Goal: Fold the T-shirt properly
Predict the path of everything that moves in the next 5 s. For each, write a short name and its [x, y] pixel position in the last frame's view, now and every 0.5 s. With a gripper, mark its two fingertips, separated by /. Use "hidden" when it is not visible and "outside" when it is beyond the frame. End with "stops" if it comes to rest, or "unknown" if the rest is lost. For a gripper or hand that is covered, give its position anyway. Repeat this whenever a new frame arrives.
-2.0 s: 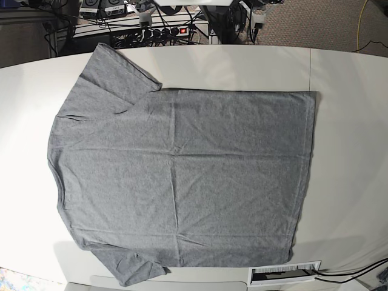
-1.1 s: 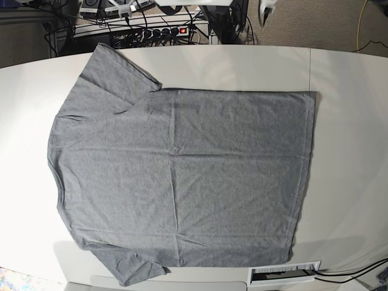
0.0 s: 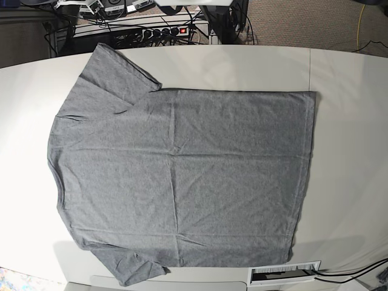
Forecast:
grey T-shirt: [175, 170] [175, 170] [175, 170] [175, 170] [175, 170] [175, 170] [175, 170] [175, 170] [175, 170] [175, 170] [181, 165]
robot's left gripper: outside outside [304, 5]/[304, 4] [299, 30]/[299, 30] [296, 64]/[296, 63] [284, 82]/[279, 73] [296, 96]/[290, 82] [301, 100]/[295, 86] [287, 109]/[283, 95] [287, 102]/[286, 101] [292, 86]/[292, 85]
robot's right gripper: outside [68, 13]/[68, 13] [53, 33]/[53, 33] [54, 51]/[54, 51] [62, 65]/[62, 65] [82, 52]/[79, 57] [82, 53]/[78, 58] [81, 53]/[78, 59] [79, 60]/[74, 65] [77, 60]/[73, 65] [85, 45]/[77, 57]

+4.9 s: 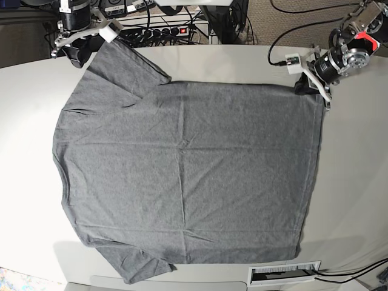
grey T-shirt: [181, 165] [181, 162] [181, 161] [181, 161] [181, 161] [181, 161] [181, 150] [185, 136] [190, 130] [192, 137] [192, 148]
robot's left gripper: [295, 91]/[295, 90] [290, 84]/[290, 83] [289, 83]/[289, 83] [289, 85]/[289, 84] [289, 85]/[289, 84] [289, 85]/[289, 84] [287, 67]/[287, 67] [293, 48]/[293, 48] [295, 34]/[295, 33] [303, 53]/[303, 53] [303, 100]/[303, 99]
robot's right gripper: [76, 59]/[71, 64] [105, 29]/[96, 44] [105, 31]/[97, 46] [103, 34]/[95, 49] [106, 35]/[98, 50] [102, 41]/[101, 41] [111, 21]/[111, 22] [96, 19]/[95, 20] [85, 22]/[84, 22] [78, 56]/[78, 57] [77, 95]/[76, 95]

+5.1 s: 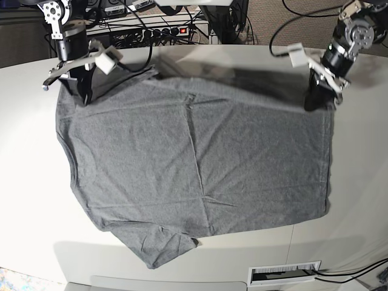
grey T-shirt: [192, 151] [192, 159] [195, 167] [195, 169] [195, 170] [195, 170] [195, 170] [194, 169] [191, 165] [187, 151] [186, 131]
robot's left gripper: [304, 110]/[304, 110] [298, 139]/[298, 138] [297, 152]/[296, 151] [297, 158]/[297, 157] [301, 158]/[294, 151] [286, 137]/[285, 136] [282, 139]/[281, 137] [271, 119]/[271, 119] [268, 109]/[267, 109] [268, 92]/[268, 92] [267, 64]/[267, 64]
robot's right gripper: [77, 102]/[76, 103] [65, 135]/[65, 135] [54, 161]/[53, 161] [70, 166]/[69, 166] [66, 166]/[57, 172] [74, 146]/[71, 148] [84, 155]/[83, 156] [96, 127]/[96, 127] [91, 114]/[90, 115] [92, 95]/[92, 95] [71, 70]/[71, 70]

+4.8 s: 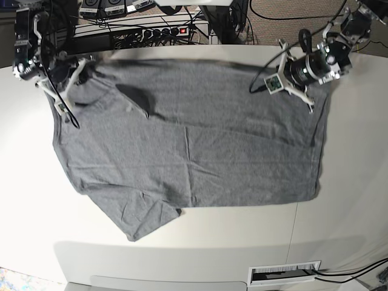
grey T-shirt: [184, 134] [189, 128] [195, 121] stops
robot's left gripper: [269, 76]/[268, 76] [272, 65]/[272, 65] [303, 125]/[303, 124] [340, 175]/[336, 173] [333, 193]/[325, 190] [337, 190]/[326, 188] [331, 188]/[319, 186] [335, 180]/[323, 179] [316, 184]/[315, 184] [319, 187]/[318, 187] [319, 187]/[319, 186]
robot's right gripper: [82, 72]/[82, 73] [67, 84]/[67, 84] [58, 114]/[58, 114] [50, 133]/[46, 134] [59, 134]/[46, 137] [60, 134]/[47, 137] [61, 132]/[48, 136] [61, 133]/[48, 136] [61, 135]/[48, 138] [56, 166]/[44, 167] [79, 198]/[67, 201]

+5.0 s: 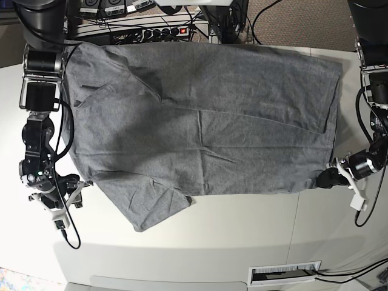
grey T-shirt: [194, 121] [194, 121] [195, 122] [196, 122] [190, 111] [185, 100] [184, 94] [180, 89] [177, 83] stops
robot's left gripper: [319, 187]/[319, 186] [319, 184]/[319, 184] [319, 183]/[319, 183] [324, 183]/[324, 183] [344, 165]/[343, 165] [346, 134]/[345, 134] [345, 107]/[344, 107] [343, 99]/[342, 99] [341, 82]/[338, 82] [340, 92]/[334, 89] [301, 95]/[300, 94]
robot's right gripper: [79, 198]/[67, 201] [84, 181]/[73, 183] [95, 169]/[86, 171] [90, 173]/[89, 174] [87, 176]/[86, 176] [70, 150]/[69, 151] [69, 128]/[68, 128] [64, 110]/[62, 111] [63, 109]/[61, 110] [65, 118]/[53, 124] [79, 144]/[66, 149]

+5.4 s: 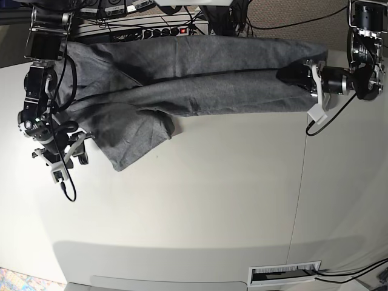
robot's right gripper: [84, 155]/[72, 159] [114, 156]/[102, 162] [104, 152]/[103, 152] [98, 136]/[98, 136] [83, 108]/[83, 109] [86, 129]/[74, 135] [96, 155]/[85, 160] [110, 147]/[99, 151] [109, 148]/[108, 148] [98, 148]/[97, 148] [74, 116]/[74, 116]

